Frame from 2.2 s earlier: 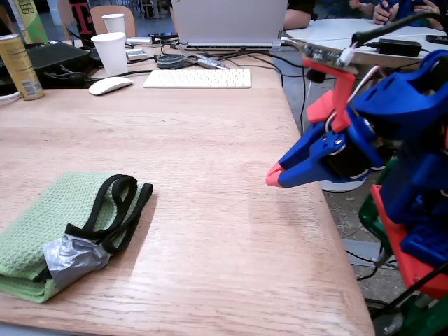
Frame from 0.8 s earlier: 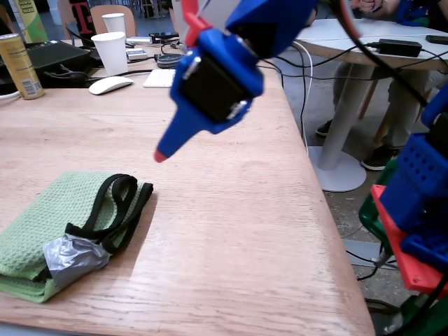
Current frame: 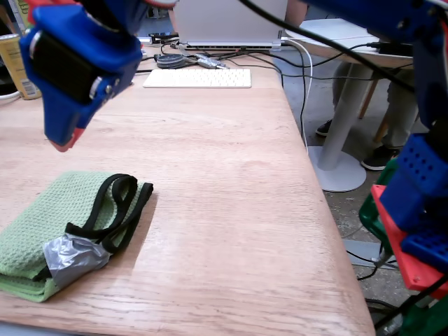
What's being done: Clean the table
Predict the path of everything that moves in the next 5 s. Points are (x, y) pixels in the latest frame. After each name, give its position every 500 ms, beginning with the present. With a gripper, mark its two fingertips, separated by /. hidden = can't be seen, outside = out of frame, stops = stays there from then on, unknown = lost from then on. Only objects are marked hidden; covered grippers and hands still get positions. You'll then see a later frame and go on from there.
green folded cloth: (70, 231) (70, 232) (71, 232) (97, 217) (110, 210) (160, 240) (221, 280) (255, 283) (253, 227) (251, 170) (236, 169)
blue gripper with red fingertips: (61, 150)/(69, 147) (69, 180)/(88, 162) (76, 210)/(108, 176) (126, 183)/(139, 168) (145, 173)/(152, 164) (196, 210)/(198, 193) (258, 257)/(253, 231) (290, 258)/(284, 233) (275, 198)/(273, 180) (260, 138)/(262, 128) (241, 134)/(243, 126)

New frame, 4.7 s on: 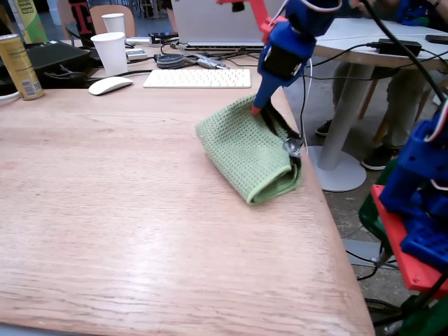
green folded cloth: (251, 148) (226, 183) (201, 218) (225, 179) (260, 121) (211, 161) (141, 226) (114, 238) (153, 170) (191, 103) (226, 96)
blue gripper with red fingertips: (254, 114)/(258, 106) (232, 147)/(234, 139) (209, 180)/(211, 171) (237, 144)/(239, 136) (277, 92)/(280, 85) (227, 129)/(228, 120) (154, 187)/(152, 176) (125, 195)/(123, 182) (164, 125)/(164, 115) (203, 55)/(206, 47) (236, 51)/(238, 43)

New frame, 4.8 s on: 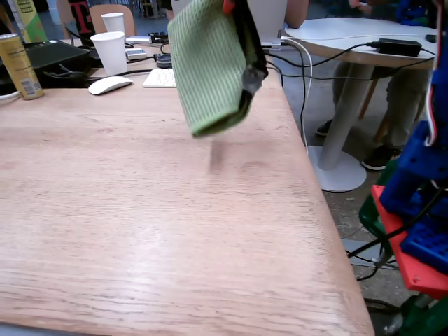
green folded cloth: (214, 62) (245, 147) (275, 231) (292, 250) (298, 248) stops
blue gripper with red fingertips: (227, 13)/(230, 7) (250, 110)/(249, 97) (274, 207)/(268, 186) (315, 228)/(286, 187) (305, 171)/(290, 130) (284, 138)/(286, 111) (280, 149)/(281, 135) (276, 154)/(277, 151) (274, 141)/(275, 138) (272, 128)/(273, 125) (271, 126)/(272, 123)

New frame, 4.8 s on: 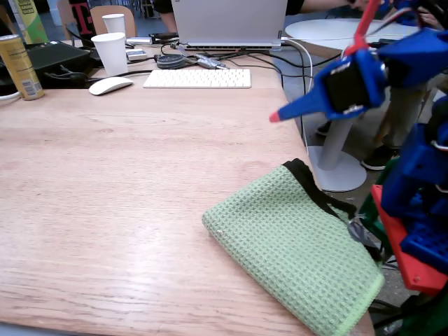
blue gripper with red fingertips: (271, 120)/(272, 118) (272, 133)/(273, 130) (273, 146)/(274, 143) (274, 159)/(275, 156) stops

